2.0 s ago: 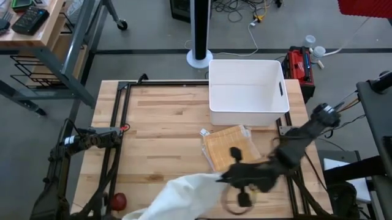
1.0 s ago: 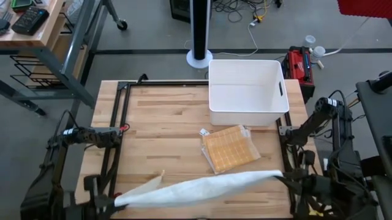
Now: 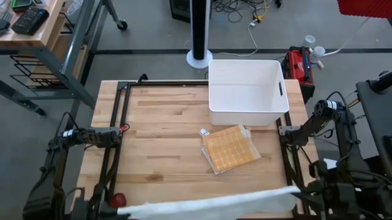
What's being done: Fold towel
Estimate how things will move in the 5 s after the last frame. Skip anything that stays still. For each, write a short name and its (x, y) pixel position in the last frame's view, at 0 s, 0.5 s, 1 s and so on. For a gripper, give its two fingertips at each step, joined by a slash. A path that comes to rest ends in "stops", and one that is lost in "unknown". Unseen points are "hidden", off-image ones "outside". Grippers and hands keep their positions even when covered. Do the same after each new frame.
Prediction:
white towel: (205, 209) (202, 187) (197, 171) (195, 165) (194, 164) stops
robot's left gripper: (131, 216)/(131, 216) (148, 179)/(148, 179) (148, 151)/(148, 151) (147, 138)/(147, 138) (144, 138)/(146, 139) (156, 159)/(157, 163) (177, 179)/(177, 183) (176, 184)/(177, 190) (176, 186)/(176, 189) (173, 182)/(173, 182) (176, 186)/(176, 186)
robot's right gripper: (289, 191)/(289, 191) (263, 166)/(263, 166) (248, 138)/(248, 138) (245, 125)/(247, 123) (242, 121)/(247, 116) (232, 152)/(233, 146) (236, 167)/(235, 160) (248, 171)/(246, 164) (245, 166)/(245, 162) (244, 164)/(244, 164) (245, 171)/(245, 168)

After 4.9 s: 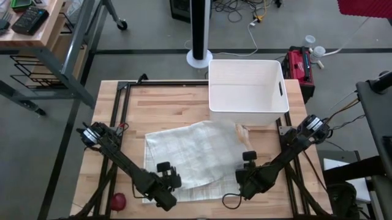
robot's left gripper: (174, 182)/(174, 182) (178, 185)/(179, 190) (174, 180)/(174, 181) (179, 182)/(179, 183) (179, 185)/(180, 192) (179, 183)/(180, 187) (174, 182)/(174, 182) (149, 169)/(149, 169) (148, 152)/(148, 152) (134, 157)/(134, 157) (138, 168)/(138, 168)
robot's right gripper: (245, 169)/(245, 168) (242, 169)/(241, 161) (240, 157)/(240, 156) (236, 157)/(236, 157) (233, 157)/(233, 157) (233, 158)/(233, 158) (234, 159)/(234, 159) (231, 162)/(231, 162) (233, 146)/(233, 146) (230, 152)/(230, 152) (233, 177)/(233, 177)

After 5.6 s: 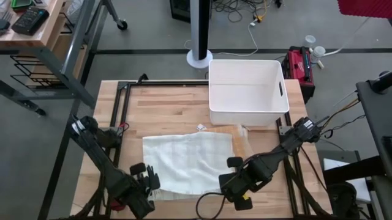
robot's left gripper: (150, 187)/(150, 187) (150, 185)/(152, 189) (154, 162)/(156, 164) (147, 151)/(149, 153) (142, 145)/(144, 146) (143, 148)/(147, 149) (146, 150)/(149, 152) (150, 149)/(152, 150) (152, 145)/(153, 146) (153, 138)/(154, 139) (151, 134)/(152, 135)
robot's right gripper: (232, 187)/(232, 187) (238, 190)/(238, 184) (229, 165)/(231, 159) (233, 151)/(236, 145) (235, 142)/(240, 136) (230, 137)/(236, 131) (226, 145)/(231, 140) (224, 148)/(229, 144) (222, 144)/(222, 144) (226, 139)/(226, 139) (230, 133)/(230, 133)

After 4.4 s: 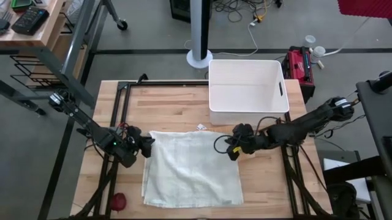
white towel: (192, 169) (194, 167) (194, 167) (194, 167) (194, 167) (194, 166) (191, 162) (189, 154) (188, 148) stops
robot's left gripper: (153, 138)/(155, 139) (152, 135)/(153, 136) (149, 136)/(151, 137) (146, 134)/(150, 136) (150, 137)/(154, 138) (154, 136)/(155, 136) (151, 126)/(151, 126) (148, 120)/(148, 120) (142, 111)/(142, 111) (139, 110)/(139, 110) (143, 120)/(146, 122)
robot's right gripper: (225, 140)/(225, 140) (229, 135)/(229, 135) (230, 132)/(230, 132) (229, 134)/(229, 134) (229, 134)/(229, 134) (229, 133)/(229, 133) (225, 132)/(225, 132) (227, 123)/(227, 123) (230, 124)/(230, 124) (228, 122)/(229, 121) (229, 124)/(232, 120)

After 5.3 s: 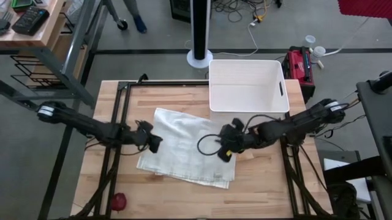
white towel: (189, 149) (193, 156) (197, 164) (201, 172) (195, 173) (195, 172) (197, 170) (199, 169) stops
orange cloth in plastic packet: (226, 146) (228, 147) (230, 149) (232, 150) (229, 150) (230, 150) (231, 149) (233, 149) (235, 149) stops
robot's left gripper: (160, 137)/(161, 139) (162, 157)/(163, 158) (167, 159)/(167, 159) (171, 152)/(172, 152) (164, 156)/(164, 156) (169, 157)/(169, 158) (171, 168)/(172, 168) (167, 176)/(167, 176) (160, 190)/(160, 190) (177, 158)/(177, 158) (172, 164)/(172, 164)
robot's right gripper: (216, 139)/(218, 135) (208, 164)/(208, 164) (216, 184)/(216, 184) (213, 153)/(213, 153) (230, 143)/(230, 143) (221, 147)/(221, 147) (213, 148)/(213, 148) (228, 145)/(228, 145) (222, 142)/(222, 142) (212, 145)/(212, 145) (221, 143)/(221, 143)

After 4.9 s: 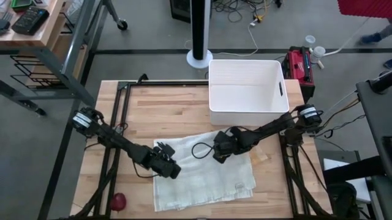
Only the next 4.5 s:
white towel: (203, 170) (198, 167) (197, 166) (197, 166) (197, 166) (197, 166) (197, 168) (198, 176) (199, 184) (197, 178)
orange cloth in plastic packet: (238, 150) (235, 150) (233, 150) (233, 150) (233, 150) (233, 150) (233, 151) (234, 156) (234, 161) (235, 162)
robot's left gripper: (173, 163)/(173, 163) (164, 158)/(164, 158) (162, 157)/(162, 157) (166, 179)/(166, 179) (166, 195)/(166, 198) (161, 201)/(160, 209) (162, 197)/(162, 202) (161, 200)/(161, 200) outside (156, 196)/(156, 196)
robot's right gripper: (222, 143)/(222, 143) (218, 142)/(218, 142) (225, 147)/(225, 147) (234, 170)/(234, 170) (238, 187)/(238, 187) (238, 199)/(236, 194) (237, 198)/(236, 188) (236, 190)/(236, 190) (246, 208)/(246, 208) (246, 181)/(246, 181)

